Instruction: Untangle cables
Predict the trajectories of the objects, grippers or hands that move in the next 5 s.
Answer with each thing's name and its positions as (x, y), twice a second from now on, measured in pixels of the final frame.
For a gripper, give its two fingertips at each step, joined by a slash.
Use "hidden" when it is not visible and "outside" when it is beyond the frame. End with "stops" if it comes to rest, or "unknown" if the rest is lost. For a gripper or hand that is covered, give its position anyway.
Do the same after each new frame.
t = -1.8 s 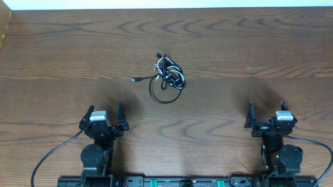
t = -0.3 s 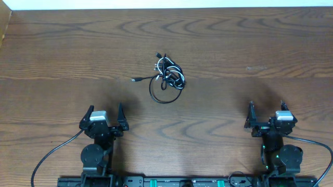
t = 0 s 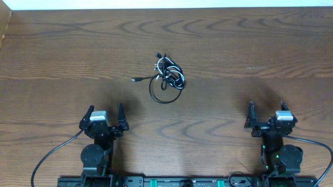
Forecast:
robot's left gripper: (92, 107)/(119, 106) (92, 107)/(119, 106) (92, 107)/(119, 106) (94, 109)/(120, 108) (96, 108)/(122, 107) (98, 106)/(123, 105) (99, 106)/(124, 105) (101, 105)/(125, 105) (101, 105)/(126, 105) (107, 105)/(130, 105) (109, 104)/(132, 105)

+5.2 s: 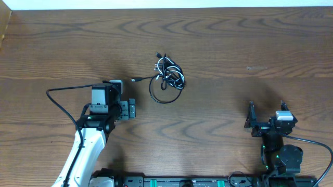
robot's left gripper: (109, 103)/(132, 104) (109, 101)/(132, 102) (109, 98)/(132, 99) (114, 97)/(136, 99) (115, 97)/(138, 99) (115, 97)/(138, 99) (115, 97)/(138, 99) (115, 97)/(138, 99) (115, 96)/(138, 98) (122, 88)/(143, 92) (127, 85)/(147, 90)

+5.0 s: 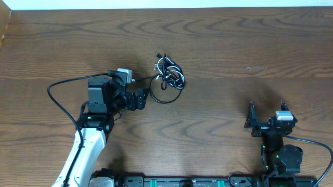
robot's left gripper: (127, 85)/(147, 90) (135, 80)/(155, 88) (151, 75)/(172, 85) (152, 74)/(173, 78) (153, 75)/(173, 79) (157, 75)/(177, 79) (157, 75)/(177, 79) (156, 75)/(177, 79) (156, 75)/(177, 79) (153, 74)/(174, 78) (153, 75)/(173, 80)

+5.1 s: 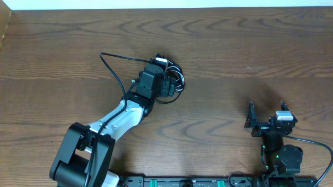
black cable: (165, 79) (165, 79) (164, 78) (175, 76) (187, 76) (189, 74) (195, 78) (196, 76) (193, 71) (191, 67) (188, 62)
white cable: (171, 75) (171, 78) (171, 79) (181, 74) (187, 72) (190, 71) (198, 78) (200, 74) (197, 69) (193, 64) (190, 59)
robot's left gripper: (153, 75)/(173, 80) (156, 79)/(169, 82) (162, 79)/(163, 79) (172, 68)/(173, 69) (177, 64)/(178, 64) (177, 59)/(178, 60) (188, 66)/(189, 67) (189, 63)/(190, 64) (183, 57)/(184, 57) (182, 55)/(183, 56) (179, 48)/(180, 49)
robot's right gripper: (251, 104)/(281, 104) (251, 104)/(281, 104) (251, 104)/(281, 104) (251, 104)/(281, 104) (251, 104)/(281, 104) (251, 104)/(281, 104) (243, 104)/(274, 95) (233, 97)/(260, 77) (220, 91)/(229, 65) (218, 64)/(223, 61) (199, 63)/(205, 62)

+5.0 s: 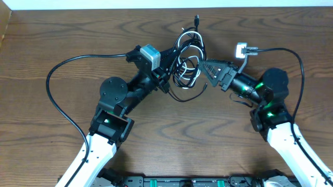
black cable: (188, 62) (188, 64) (188, 66) (190, 71) (195, 79) (200, 86) (199, 87) (197, 89) (197, 87) (186, 68) (188, 68)
white cable: (190, 59) (190, 60) (187, 63) (187, 70) (192, 78) (197, 86) (197, 88) (197, 90) (195, 92) (189, 70) (191, 71)
robot's left gripper: (179, 48)/(180, 49) (179, 48)/(180, 49) (179, 48)/(180, 48) (167, 42)/(178, 47) (174, 61)/(189, 72) (171, 60)/(187, 77) (178, 60)/(194, 80) (193, 72)/(196, 78) (193, 74)/(194, 75) (181, 54)/(182, 55) (185, 54)/(186, 55)
robot's right gripper: (199, 63)/(205, 62) (201, 60)/(202, 60) (202, 59)/(202, 59) (203, 66)/(203, 66) (202, 69)/(202, 69) (202, 69)/(202, 69) (202, 69)/(202, 69) (202, 69)/(202, 69) (201, 70)/(202, 68) (198, 74)/(207, 64) (200, 73)/(207, 65)

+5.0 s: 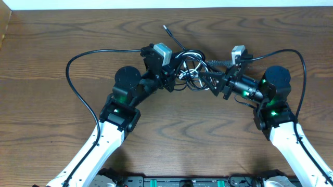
black cable: (188, 68) (188, 68) (174, 64) (169, 63) (182, 68) (188, 70) (173, 68) (169, 69) (180, 71) (190, 74) (172, 76)
white cable: (191, 71) (191, 70) (172, 61) (167, 59) (186, 69) (191, 72) (171, 62) (166, 60) (179, 65) (192, 70) (171, 66)
robot's left gripper: (185, 54)/(186, 55) (181, 52)/(182, 53) (150, 55)/(151, 55) (141, 52)/(143, 52) (176, 57)/(177, 58) (181, 56)/(182, 57) (146, 55)/(148, 54) (158, 51)/(159, 51) (181, 58)/(182, 59) (181, 55)/(183, 56) (152, 60)/(153, 60)
robot's right gripper: (200, 73)/(207, 65) (204, 69)/(204, 69) (204, 69)/(204, 69) (204, 67)/(216, 63) (201, 69)/(214, 61) (203, 71)/(203, 71) (205, 68)/(205, 68) (208, 66)/(214, 64) (201, 72)/(207, 65) (202, 72)/(202, 72) (203, 70)/(203, 70)

